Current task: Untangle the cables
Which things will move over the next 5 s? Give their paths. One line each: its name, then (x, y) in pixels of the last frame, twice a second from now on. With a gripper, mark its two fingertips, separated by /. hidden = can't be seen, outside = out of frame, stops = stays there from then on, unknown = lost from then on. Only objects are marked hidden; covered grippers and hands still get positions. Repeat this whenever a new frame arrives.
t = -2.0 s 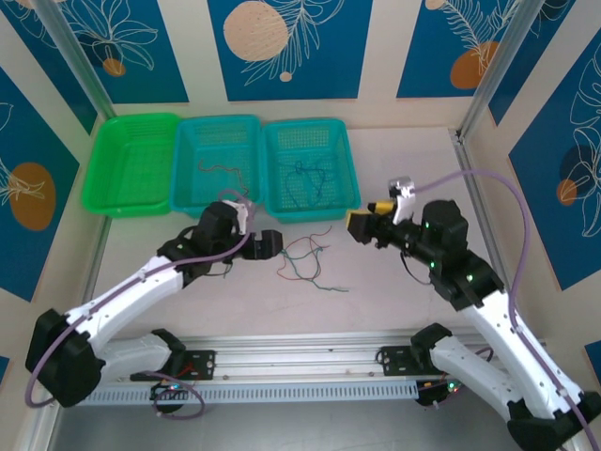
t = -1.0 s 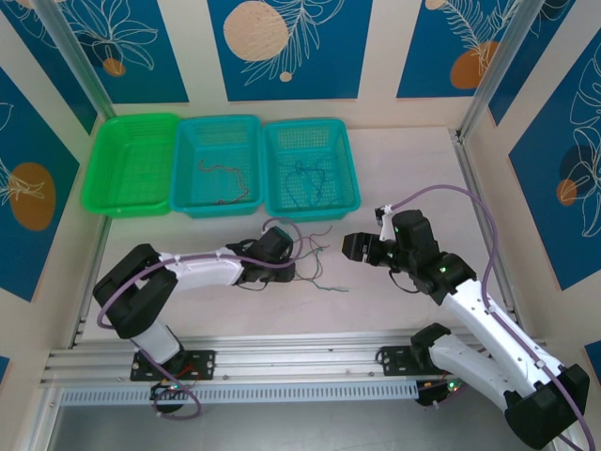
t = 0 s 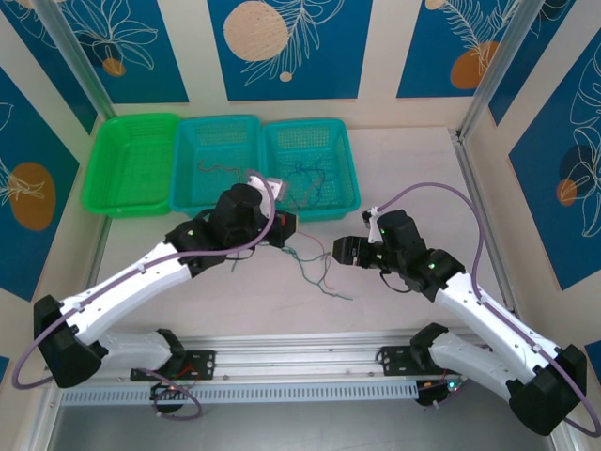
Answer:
red cable: (308, 232) (260, 175) (236, 162) (227, 179) (233, 182) stops
long green cable: (290, 265) (290, 265) (290, 265) (290, 265) (290, 265) (290, 265) (290, 265) (290, 263) (295, 262) (281, 257) (277, 256)
short looped green cable: (308, 260) (308, 260) (308, 260) (308, 260) (308, 260) (308, 260) (308, 260) (305, 260) (305, 258) (291, 252) (291, 252)
robot's left gripper: (296, 220)/(296, 220) (257, 180)/(257, 180) (200, 118)/(200, 118) (202, 150)/(218, 137) (208, 166)/(222, 151) (231, 242)/(247, 230) (224, 255)/(246, 249) (230, 253)/(243, 252) (231, 247)/(231, 247) (221, 242)/(221, 242) (215, 254)/(215, 254)
robot's right gripper: (335, 247)/(355, 247) (335, 247)/(355, 248) (338, 247)/(359, 248) (339, 248)/(360, 249) (338, 247)/(358, 248) (309, 260)/(329, 257) (291, 272)/(311, 266) (299, 274)/(304, 272) (311, 271)/(312, 271) (349, 257)/(350, 257) (336, 266)/(346, 268)

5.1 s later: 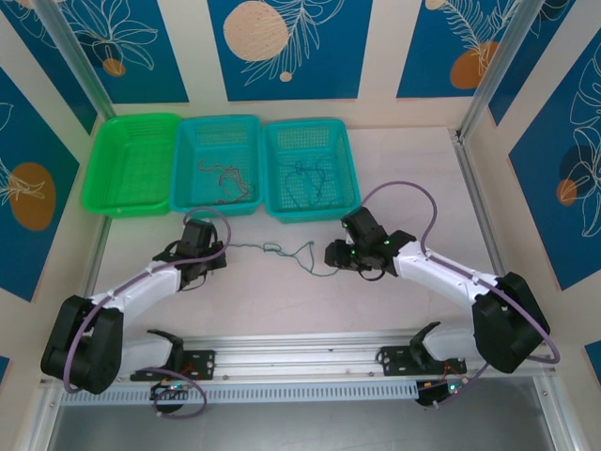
long green cable: (278, 256) (278, 256) (277, 255) (275, 254) (278, 253) (286, 228) (229, 163) (159, 129) (147, 168) (146, 175) (146, 175)
short looped green cable: (292, 253) (293, 252) (321, 249) (359, 246) (384, 246) (360, 252) (361, 251) (360, 249) (358, 246) (354, 249) (333, 251)
robot's left gripper: (217, 253)/(217, 253) (218, 253)/(218, 253) (211, 254)/(211, 254) (212, 254)/(212, 254) (213, 256)/(213, 256) (230, 213)/(230, 213) (156, 139)/(156, 139) (83, 149)/(83, 149) (108, 200)/(116, 180) (107, 167)/(123, 140) (236, 170)/(261, 169)
robot's right gripper: (329, 258)/(341, 259) (309, 257)/(318, 257) (342, 252)/(343, 252) (406, 245)/(407, 246) (418, 256)/(418, 257) (397, 254)/(397, 254) (396, 255)/(396, 255) (395, 252)/(395, 253) (395, 250)/(395, 251) (390, 251)/(391, 252) (368, 245)/(369, 245)

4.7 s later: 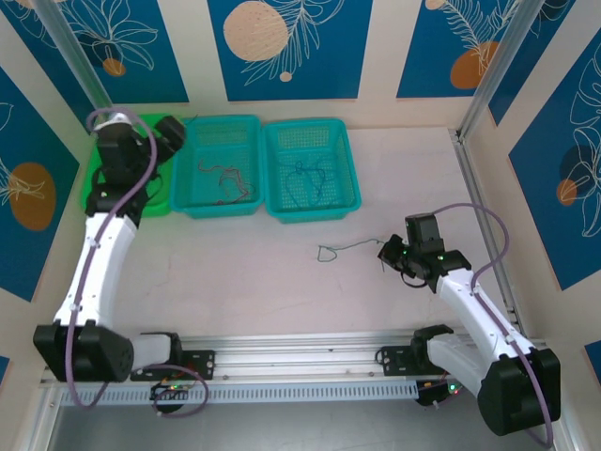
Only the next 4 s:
short looped green cable: (349, 251) (319, 252) (305, 273) (285, 248) (242, 221) (200, 194) (158, 167) stops
robot's left gripper: (152, 144)/(173, 124) (290, 204)/(312, 216) (323, 250)/(325, 253) (300, 218)/(300, 218) (159, 137)/(159, 137) (120, 134)/(139, 124) (162, 137)/(183, 127) (229, 227)/(262, 235) (167, 226)/(203, 225)
robot's right gripper: (384, 252)/(385, 252) (355, 242)/(356, 242) (337, 250)/(338, 250) (337, 246)/(347, 244) (353, 239)/(369, 239) (360, 241)/(377, 242) (369, 231)/(392, 236) (402, 220)/(430, 231) (393, 213)/(423, 218)

